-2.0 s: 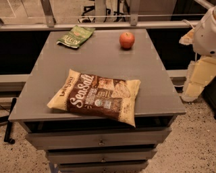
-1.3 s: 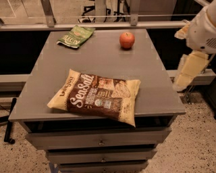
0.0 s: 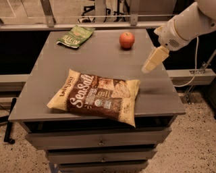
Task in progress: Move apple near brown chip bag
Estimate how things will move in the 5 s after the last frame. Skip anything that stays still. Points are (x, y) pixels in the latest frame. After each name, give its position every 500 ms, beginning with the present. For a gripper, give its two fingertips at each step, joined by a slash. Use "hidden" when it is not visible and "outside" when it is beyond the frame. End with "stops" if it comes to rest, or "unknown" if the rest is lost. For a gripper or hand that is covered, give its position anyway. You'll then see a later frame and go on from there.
red apple: (127, 40) (127, 40) (127, 40) (127, 40) (127, 40) (127, 40) (127, 40) (127, 39) (123, 40) (120, 42) (118, 44)
robot gripper: (144, 71)/(145, 67) (139, 68)/(140, 64) (127, 61)/(129, 56) (123, 56)/(127, 50) (120, 51)/(124, 43) (118, 47)/(123, 38) (119, 45)/(124, 35) (120, 43)/(124, 35) (117, 44)/(121, 35) (114, 47)/(118, 37) (113, 49)/(116, 39)

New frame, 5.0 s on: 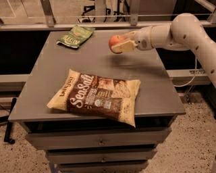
red apple: (118, 44) (117, 51) (123, 57) (132, 61) (140, 64) (145, 66) (143, 67) (142, 70) (140, 73) (140, 76) (140, 77)
robot gripper: (113, 49)/(116, 39) (113, 57)/(116, 44) (120, 63)/(122, 49) (130, 67)/(130, 53) (139, 71)/(138, 56) (145, 73)/(142, 58) (143, 74)/(141, 58) (143, 78)/(139, 62) (142, 81)/(137, 65) (141, 85)/(136, 68) (141, 87)/(136, 69)

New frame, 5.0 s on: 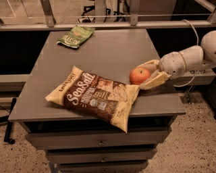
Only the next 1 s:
robot gripper: (141, 87)/(136, 69) (151, 90)/(140, 64) (161, 93)/(144, 58)

